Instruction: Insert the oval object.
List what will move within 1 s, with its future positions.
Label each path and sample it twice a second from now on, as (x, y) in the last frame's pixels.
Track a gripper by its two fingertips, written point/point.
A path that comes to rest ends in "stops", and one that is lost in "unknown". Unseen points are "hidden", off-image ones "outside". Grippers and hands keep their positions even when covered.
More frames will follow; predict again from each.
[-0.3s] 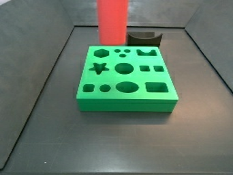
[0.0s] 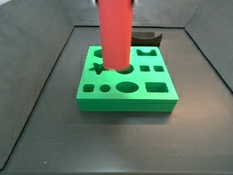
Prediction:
red oval peg: (116, 28) (126, 50) (129, 64)
robot gripper: (95, 5)/(135, 5) (109, 39)/(143, 43) (114, 55)/(145, 59)

